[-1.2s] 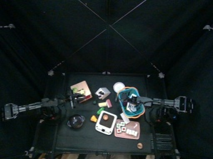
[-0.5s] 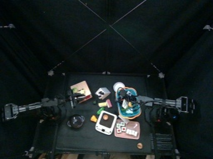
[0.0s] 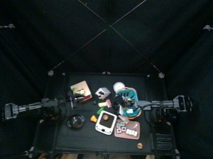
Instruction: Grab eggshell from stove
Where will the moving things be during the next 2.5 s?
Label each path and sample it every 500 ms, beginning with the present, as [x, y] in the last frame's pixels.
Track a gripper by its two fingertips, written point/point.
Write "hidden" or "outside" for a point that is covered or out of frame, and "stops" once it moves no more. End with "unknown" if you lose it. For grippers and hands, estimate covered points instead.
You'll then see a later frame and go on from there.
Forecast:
robot's right gripper: [111, 109]/[112, 104] [107, 115]/[108, 110] [106, 116]/[107, 111] [106, 118]/[107, 112] [105, 117]/[106, 113] [105, 116]/[105, 113]

